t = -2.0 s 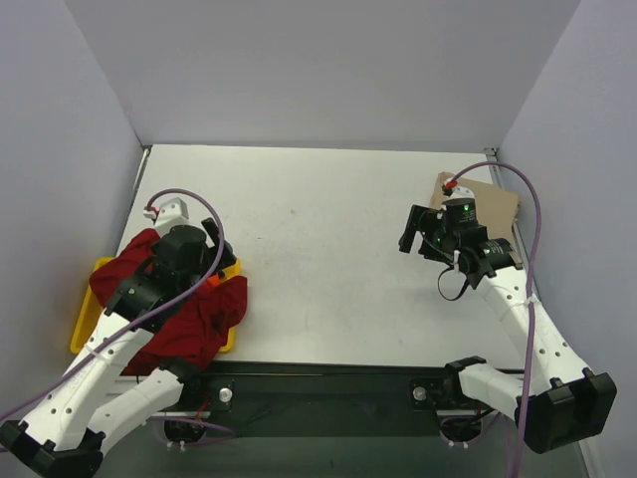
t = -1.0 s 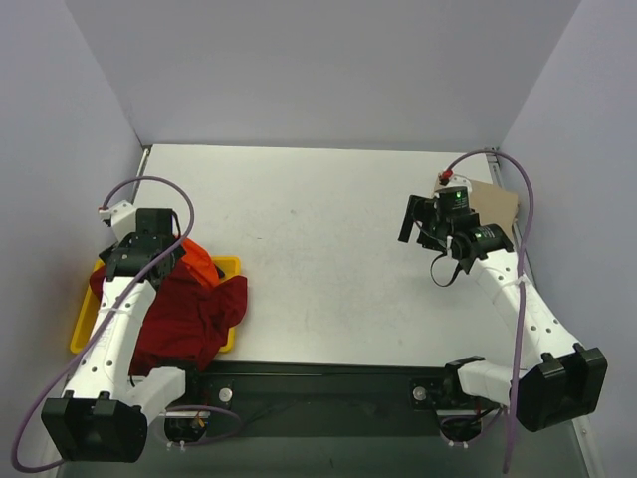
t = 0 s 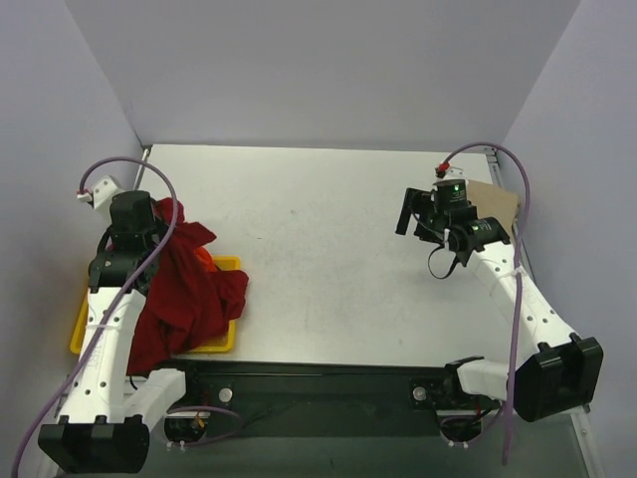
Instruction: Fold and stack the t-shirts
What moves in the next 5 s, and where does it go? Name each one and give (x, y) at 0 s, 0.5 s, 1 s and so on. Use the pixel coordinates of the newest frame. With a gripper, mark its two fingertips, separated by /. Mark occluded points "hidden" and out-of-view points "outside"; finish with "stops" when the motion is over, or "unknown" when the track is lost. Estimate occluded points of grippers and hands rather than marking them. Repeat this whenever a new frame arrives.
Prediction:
dark red t-shirt: (177, 287) (273, 192) (273, 209) (198, 189) (148, 251) (205, 290) (219, 294) (219, 294) (210, 282) (215, 214) (229, 180)
orange t-shirt: (184, 269) (225, 259) (279, 229) (235, 202) (184, 246) (201, 279) hidden (189, 289) stops
robot's left gripper: (160, 224)/(160, 224) (284, 139)/(284, 139) (288, 153)/(288, 153) (152, 114)/(152, 114) (108, 163)/(108, 163) (200, 246)/(211, 244) (208, 267)/(229, 261) (198, 275)/(219, 268) (202, 237)/(202, 237) (169, 123)/(169, 123) (214, 14)/(214, 14)
robot's right gripper: (399, 224)/(437, 232) (407, 225)/(444, 234) (411, 229)/(449, 238) (406, 232)/(443, 241) (398, 234)/(434, 243) (397, 234)/(433, 243) (396, 234)/(432, 243) (396, 235)/(431, 244) (395, 236)/(431, 244) (395, 234)/(430, 243) (398, 231)/(434, 241)

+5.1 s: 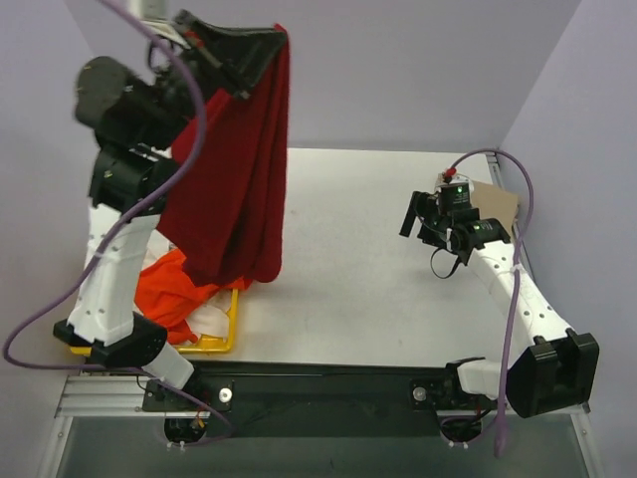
dark red t-shirt: (234, 174) (367, 225) (383, 239) (383, 239) (383, 239) (383, 239) (383, 239) (383, 239) (383, 239) (377, 236) (362, 230)
robot's left gripper: (281, 30)/(281, 30) (324, 174)/(348, 174) (272, 256)/(302, 260) (245, 261)/(275, 269) (248, 246)/(248, 246) (134, 258)/(135, 257) (147, 253)/(186, 242) (286, 219)/(317, 222) (332, 230)/(356, 232) (336, 230)/(336, 230) (295, 177)/(295, 177)
robot's right gripper: (404, 228)/(440, 239) (413, 228)/(449, 240) (407, 238)/(441, 249) (406, 238)/(440, 249) (405, 238)/(439, 250) (398, 242)/(432, 253) (398, 244)/(432, 255) (412, 264)/(443, 278) (409, 276)/(438, 288) (421, 268)/(424, 269) (450, 222)/(454, 224)

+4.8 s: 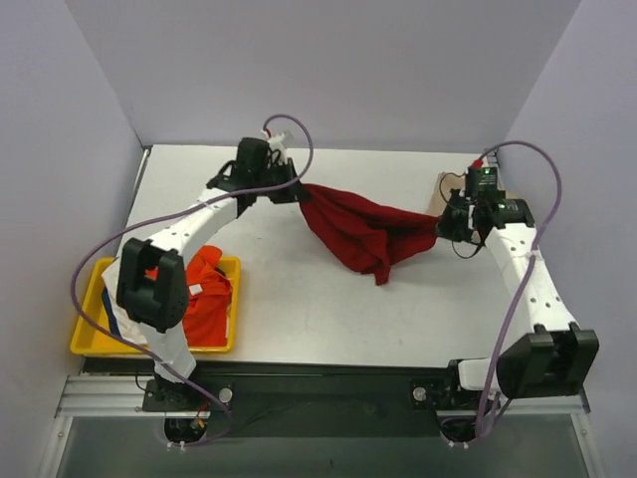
dark red t-shirt: (365, 229) (358, 231) (360, 252) (365, 253) (370, 255) (370, 255) (370, 255) (370, 253) (370, 252) (361, 247) (356, 246)
robot's left gripper: (310, 197)/(310, 197) (280, 184)/(280, 184) (308, 189)/(310, 189) (295, 217)/(315, 217) (278, 267)/(298, 266) (280, 269)/(298, 270) (280, 269)/(298, 270) (288, 273)/(304, 276) (283, 283)/(301, 286) (295, 265)/(295, 265) (275, 243)/(286, 249)
robot's right gripper: (435, 231)/(438, 233) (468, 225)/(472, 227) (459, 244)/(463, 247) (439, 255)/(464, 269) (438, 314)/(452, 325) (444, 322)/(455, 331) (444, 322)/(449, 326) (446, 307)/(449, 309) (448, 288)/(451, 290) (457, 278)/(460, 281) (485, 277)/(487, 281)

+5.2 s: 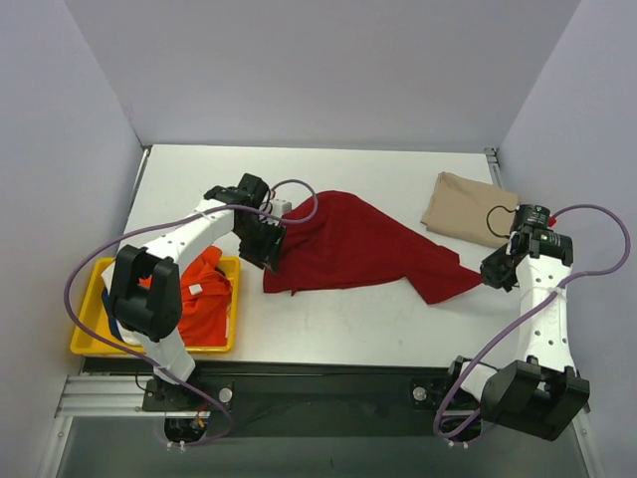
dark red t-shirt: (358, 248) (358, 248) (358, 248) (361, 246) (361, 232) (347, 205) (347, 176) (352, 145) (345, 182) (354, 149) (347, 138)
robot's left gripper: (264, 268)/(277, 272) (261, 293)/(275, 294) (263, 286)/(274, 287) (269, 279)/(269, 279) (246, 163)/(246, 163) (241, 95)/(241, 95) (216, 22)/(216, 22) outside (234, 66)/(234, 66) (206, 36)/(206, 36) (82, 4)/(82, 4)
robot's right gripper: (485, 279)/(488, 282) (485, 281)/(488, 285) (484, 285)/(486, 288) (484, 273)/(486, 277) (519, 194)/(521, 198) (486, 122)/(489, 125) (516, 57)/(518, 61) (609, 10)/(613, 13) (502, 81)/(505, 83) (530, 68)/(534, 71) outside

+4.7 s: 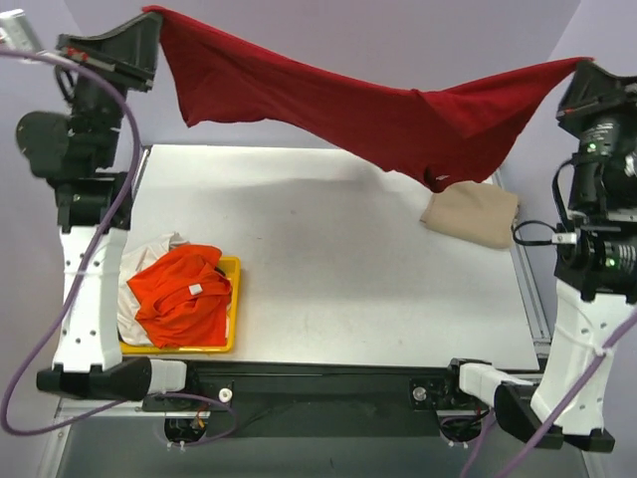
dark red t-shirt: (363, 108) (334, 164) (333, 250) (349, 265) (353, 264) (353, 264) (358, 256) (363, 248) (364, 246) (366, 243) (368, 240)
robot's left gripper: (153, 10)/(153, 10) (76, 1)/(76, 1) (226, 124)/(242, 116) (233, 166)/(254, 155) (267, 207)/(288, 198) (273, 224)/(293, 213) (285, 212)/(304, 201) (297, 199)/(318, 190) (284, 200)/(308, 193) (281, 218)/(304, 210) (286, 201)/(307, 193)
robot's right gripper: (590, 59)/(594, 62) outside (453, 109)/(469, 118) (418, 196)/(444, 209) (403, 236)/(428, 251) (401, 256)/(424, 273) (413, 249)/(432, 268) (426, 233)/(444, 252) (413, 226)/(433, 242) (404, 250)/(425, 265) (411, 240)/(431, 255)

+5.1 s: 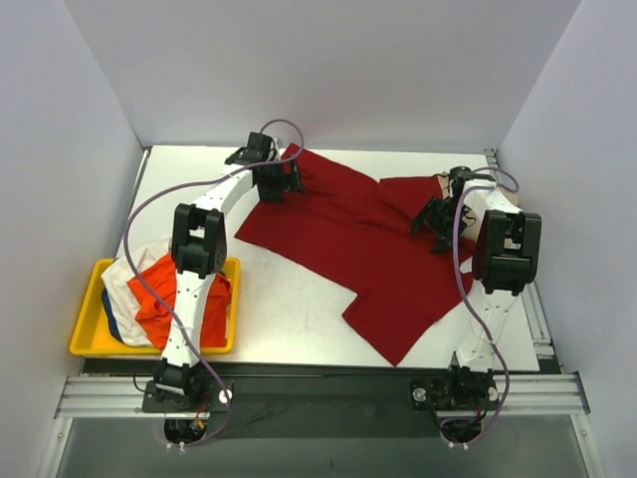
dark red t-shirt: (368, 240) (368, 240) (368, 240) (368, 240) (368, 240) (368, 240) (368, 240) (368, 240) (366, 241) (357, 246) (350, 252)
robot's left gripper: (281, 199)/(304, 192) (231, 208)/(259, 198) (222, 235)/(243, 226) (232, 236)/(242, 232) (239, 233)/(239, 233) (243, 235)/(243, 235) (243, 235)/(243, 235) (242, 235)/(242, 235) (240, 231)/(240, 231) (225, 229)/(225, 229) (213, 243)/(213, 243)
robot's right gripper: (412, 235)/(431, 250) (410, 230)/(429, 246) (411, 229)/(430, 244) (412, 227)/(431, 243) (409, 231)/(429, 245) (390, 307)/(412, 312) (387, 353)/(405, 357) (387, 358)/(399, 360) (388, 360)/(392, 361) (383, 358)/(388, 359) (383, 376)/(388, 377)

